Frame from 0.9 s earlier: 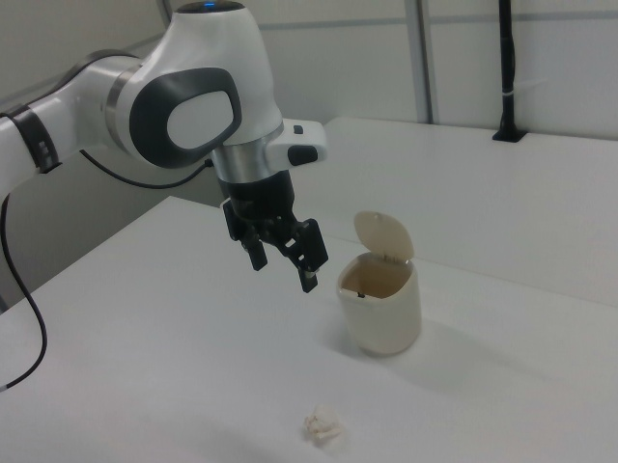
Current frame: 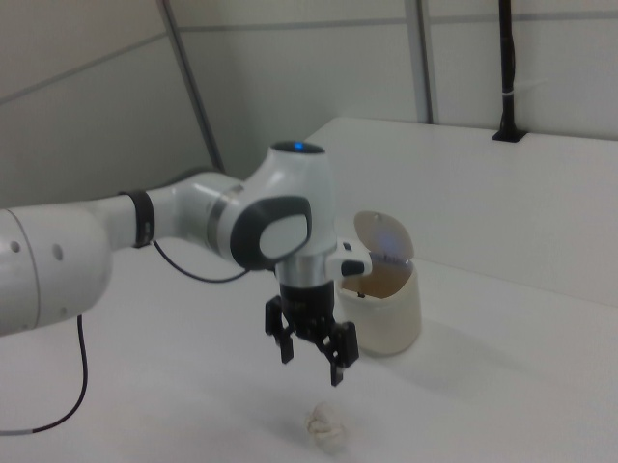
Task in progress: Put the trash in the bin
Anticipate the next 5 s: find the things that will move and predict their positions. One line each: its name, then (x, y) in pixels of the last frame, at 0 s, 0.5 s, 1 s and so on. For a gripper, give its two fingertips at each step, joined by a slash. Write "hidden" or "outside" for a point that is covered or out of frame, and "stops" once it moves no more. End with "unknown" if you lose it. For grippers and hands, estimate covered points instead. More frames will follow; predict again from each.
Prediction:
crumpled white paper: (323, 425) (318, 422) (312, 418) (324, 340) (334, 276) hidden hidden hidden hidden hidden hidden
gripper: (336, 380)/(291, 361) (330, 418)/(286, 404) (325, 424)/(302, 418) (337, 358)/(316, 353) (362, 262)/(344, 261) (383, 266)/(357, 265) (374, 281)/(329, 278) (326, 272)/(279, 265) (307, 285)/(260, 274) (313, 285)/(267, 273) (312, 281)/(265, 268)

